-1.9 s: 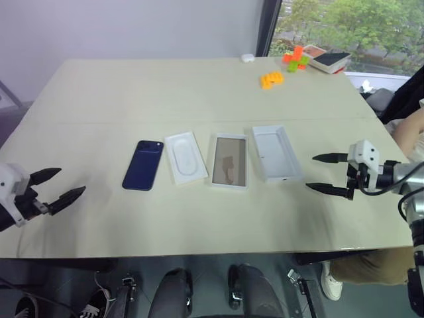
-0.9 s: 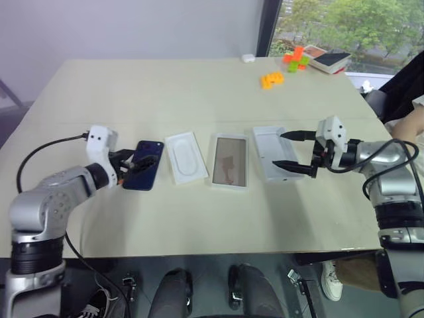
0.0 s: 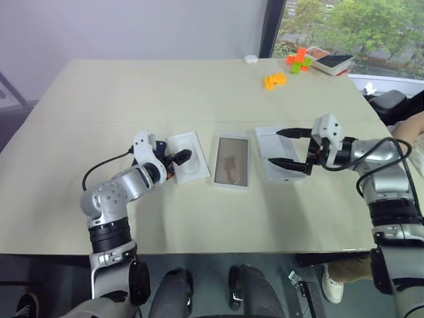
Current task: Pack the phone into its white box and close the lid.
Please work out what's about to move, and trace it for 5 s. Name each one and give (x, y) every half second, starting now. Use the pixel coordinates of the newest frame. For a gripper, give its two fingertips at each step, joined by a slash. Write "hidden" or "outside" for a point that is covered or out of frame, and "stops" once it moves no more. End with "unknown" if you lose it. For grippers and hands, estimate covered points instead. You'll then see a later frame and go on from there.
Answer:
white insert tray: (189, 157) (191, 157) (196, 156) (197, 155) (178, 144) (180, 146) (180, 146) (182, 146) (198, 151) (215, 156) (218, 164)
white box base with brown interior: (232, 162) (235, 162) (236, 162) (235, 162) (236, 162) (236, 162) (236, 164) (229, 170) (224, 174) stops
left gripper: (184, 158)/(191, 152) (183, 159)/(192, 151) (183, 163)/(190, 156) (185, 163)/(189, 159) (166, 154)/(169, 150) (168, 154)/(171, 151) (168, 155)/(171, 152) (170, 154)/(173, 150) (186, 159)/(189, 156) (203, 163)/(206, 160) (208, 167)/(212, 163)
right gripper: (276, 133)/(268, 159) (276, 131)/(267, 158) (276, 130)/(267, 157) (275, 129)/(265, 158) (254, 144)/(246, 173) (233, 172)/(228, 198) (231, 186)/(229, 191) (227, 195)/(224, 199) (219, 187)/(217, 208) (248, 162)/(245, 180) (247, 158)/(243, 176)

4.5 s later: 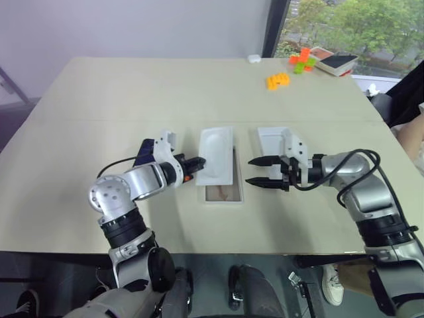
white insert tray: (215, 156) (218, 164) (221, 171) (221, 172) (221, 172) (220, 173) stops
left gripper: (203, 163)/(206, 160) (208, 167)/(212, 163) (211, 167)/(216, 163) (190, 150)/(194, 147) (156, 142)/(168, 143) (143, 133)/(157, 138) (142, 130)/(156, 137) (132, 139)/(146, 143) (122, 146)/(129, 147) (122, 155)/(127, 154) (129, 159)/(133, 156)
right gripper: (248, 162)/(245, 180) (247, 158)/(243, 176) (245, 154)/(240, 172) (238, 149)/(233, 166) (225, 156)/(223, 161) (216, 172)/(215, 174) (215, 169)/(214, 171) (215, 161)/(215, 163) (202, 149)/(201, 151) (192, 149)/(191, 151) (186, 153)/(184, 156)

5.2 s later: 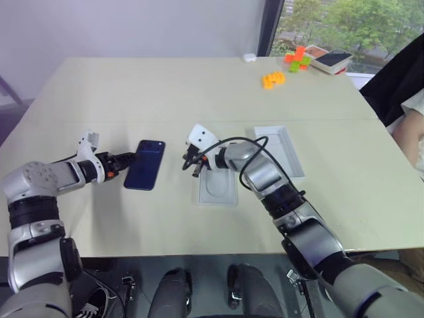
dark blue phone: (145, 164) (161, 169) (170, 171) (175, 171) (176, 172) (177, 171) (179, 167) (180, 166) (181, 167) (184, 165) (184, 166)
white insert tray: (218, 174) (219, 174) (220, 173) (223, 173) (223, 173) (225, 172) (227, 171) stops
white box base with brown interior: (218, 175) (219, 175) (220, 175) (223, 174) (223, 174) (225, 173) (227, 173) stops
left gripper: (133, 159)/(137, 156) (150, 163)/(154, 160) (157, 166)/(162, 162) (160, 169)/(164, 163) (160, 170)/(165, 165) (162, 168)/(166, 162) (164, 162)/(167, 156) (165, 161)/(168, 155) (166, 163)/(169, 157) stops
right gripper: (184, 155)/(183, 158) (183, 164)/(182, 166) (184, 167)/(183, 169) (187, 164)/(186, 167) (187, 165)/(186, 167) (189, 164)/(188, 167) (191, 162)/(190, 165) (192, 161)/(191, 164) (193, 161)/(192, 163) stops

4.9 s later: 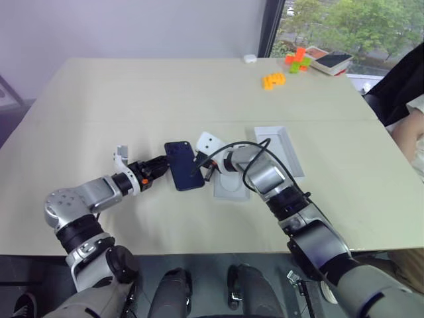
dark blue phone: (184, 166) (185, 167) (185, 168) (181, 170) (175, 173) (175, 173) (175, 174) (170, 168) (181, 158) (199, 161) (216, 165)
left gripper: (168, 164)/(171, 157) (170, 165)/(174, 160) (172, 166)/(176, 162) (177, 166)/(183, 161) (180, 168)/(186, 162) (178, 173)/(183, 168) (176, 178)/(180, 174) (173, 172)/(176, 168) (187, 163)/(189, 159) (205, 165)/(208, 161) (221, 167)/(224, 164)
right gripper: (195, 159)/(194, 162) (196, 159)/(195, 162) (196, 159)/(195, 162) (192, 162)/(191, 164) (188, 164)/(187, 166) (188, 164)/(187, 166) (188, 164)/(187, 166) (187, 153)/(187, 156) (223, 141)/(219, 158) (241, 139)/(236, 169) (248, 139)/(243, 168)

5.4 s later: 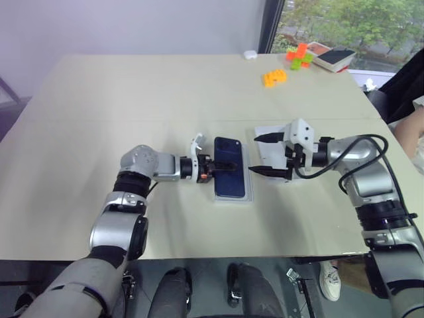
dark blue phone: (229, 168) (221, 164) (219, 165) (223, 168) (226, 169) (229, 169) (231, 170) (232, 170) (231, 170) stops
left gripper: (235, 169)/(238, 166) (231, 164)/(237, 159) (227, 166)/(231, 161) (220, 168)/(226, 161) (211, 165)/(220, 159) (190, 150)/(201, 151) (169, 136)/(183, 144) (167, 138)/(182, 150) (173, 143)/(187, 154) (176, 145)/(190, 155) (178, 146)/(192, 155)
right gripper: (254, 139)/(248, 168) (249, 140)/(243, 168) (246, 139)/(240, 167) (243, 138)/(237, 167) (241, 138)/(235, 165) (235, 142)/(233, 161) (230, 146)/(230, 158) (249, 141)/(244, 150) (253, 147)/(249, 153) (254, 151)/(251, 155) (257, 149)/(254, 154)

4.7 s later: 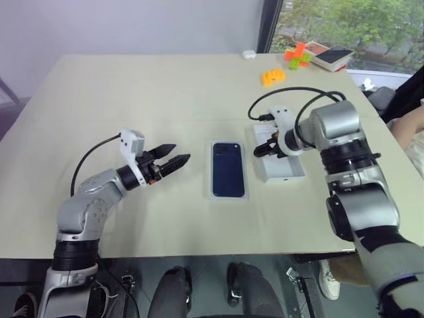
white box lid: (278, 153) (277, 152) (254, 140) (224, 127) (202, 127) (201, 144) (203, 141) (199, 147) (197, 158) (197, 162) (200, 161)
left gripper: (176, 145)/(191, 155) (179, 147)/(193, 156) (173, 144)/(188, 152) (166, 140)/(181, 147) (159, 135)/(173, 142) (156, 138)/(170, 144) (162, 142)/(175, 149) (164, 146)/(177, 152) (167, 150)/(180, 156) (175, 153)/(185, 157) (186, 154)/(192, 155)
right gripper: (257, 150)/(254, 154) (257, 149)/(254, 153) (238, 138)/(236, 139) (215, 123)/(212, 121) (198, 121)/(195, 118) (198, 137)/(195, 134) (199, 133)/(197, 129) (196, 137)/(194, 134) (195, 148)/(192, 145) (197, 153)/(194, 147) (204, 153)/(199, 142)

